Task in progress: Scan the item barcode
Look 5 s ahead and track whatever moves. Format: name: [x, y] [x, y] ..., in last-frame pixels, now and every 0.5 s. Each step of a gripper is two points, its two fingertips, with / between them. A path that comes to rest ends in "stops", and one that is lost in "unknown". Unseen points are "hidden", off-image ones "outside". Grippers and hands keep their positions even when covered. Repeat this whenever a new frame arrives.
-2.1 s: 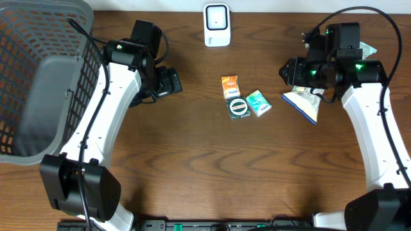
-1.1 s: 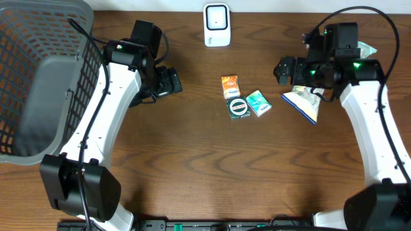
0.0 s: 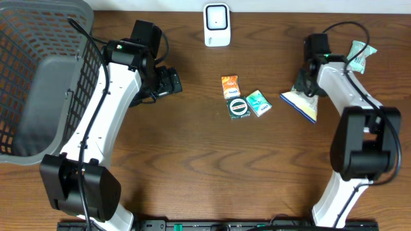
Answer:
yellow and white snack bag: [308, 91] [307, 94] [306, 96] [307, 97] [307, 100] [310, 102] [309, 103] [303, 101] [290, 84] [269, 58] [243, 45]
robot's right gripper: [305, 88]/[316, 90] [306, 96]/[314, 98] [311, 71]/[311, 71] [304, 78]/[304, 78] [304, 100]/[304, 100] [312, 82]/[333, 89] [323, 89]/[342, 102] [309, 96]/[309, 96] [296, 80]/[296, 80] [266, 50]/[266, 50] [246, 36]/[246, 36]

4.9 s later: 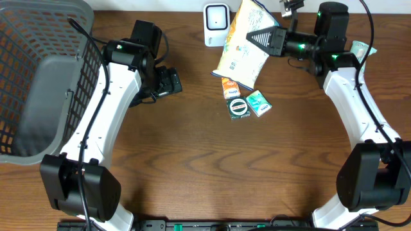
yellow and white snack bag: [245, 44] [237, 46] [233, 48] [229, 49] [220, 47] [220, 46] [241, 56] [279, 73] [306, 78] [307, 92] [308, 105]
robot's right gripper: [248, 36]/[248, 36] [241, 39]/[241, 39] [234, 43]/[234, 43] [231, 44]/[231, 44] [223, 42]/[223, 42] [223, 40]/[223, 40] [240, 47]/[240, 47] [289, 67]/[289, 67] [321, 73]/[321, 73] [295, 95]/[302, 94] [259, 90]/[287, 91]

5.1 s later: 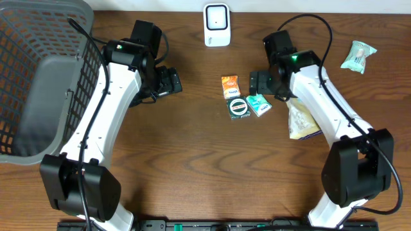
yellow and white snack bag: [308, 108] [314, 110] [314, 110] [314, 110] [314, 110] [314, 110] [313, 109] [312, 104] [313, 92] [300, 97] [284, 111]
robot's right gripper: [252, 89]/[282, 91] [231, 91]/[257, 94] [276, 79]/[306, 85] [299, 99]/[330, 103] [308, 97]/[339, 103] [321, 92]/[347, 103] [313, 99]/[328, 108] [308, 103]/[308, 103] [318, 82]/[318, 82] [300, 103]/[305, 102] [258, 100]/[274, 98]

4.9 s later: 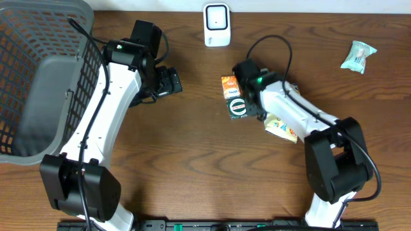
yellow and white snack bag: [284, 110] [283, 112] [281, 112] [283, 93] [259, 62] [224, 29] [223, 22] [221, 14] [220, 15] [221, 16] [274, 36]
robot's right gripper: [261, 107]/[273, 105] [281, 86]/[308, 86] [277, 108]/[294, 108] [287, 100]/[287, 100] [266, 48]/[266, 48] [228, 19]/[228, 19] outside outside [228, 1]/[228, 1] [229, 2]/[229, 2] [276, 6]/[276, 6]

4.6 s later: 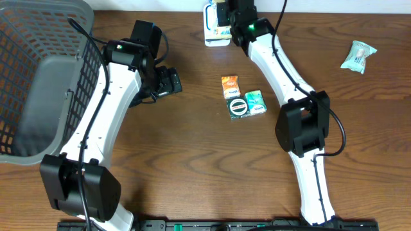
yellow and white snack bag: [221, 16] [287, 41] [354, 66] [381, 76] stops
robot's right gripper: [231, 2]/[231, 2] [299, 10]/[299, 10] [379, 39]/[392, 43] [342, 37]/[363, 46] [279, 56]/[301, 64] [231, 77]/[257, 79] [212, 93]/[239, 91] [205, 93]/[231, 89] [221, 90]/[249, 83] [251, 89]/[281, 86] [266, 102]/[299, 97]

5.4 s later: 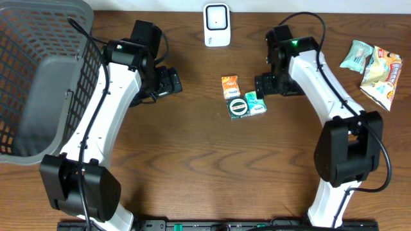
small teal tissue pack: [256, 102] [256, 102] [256, 104] [257, 108] [255, 114] [252, 122] [252, 124] [241, 127] [241, 125] [244, 121] [248, 117]
robot's right gripper: [261, 95]/[292, 93] [260, 93]/[281, 93] [250, 104]/[262, 105] [259, 111]/[261, 111] [256, 115]/[263, 118] [264, 119]/[273, 121] [247, 122]/[259, 120] [239, 124]/[252, 122] [243, 125]/[254, 124] [253, 128]/[255, 128] [244, 120]/[246, 120]

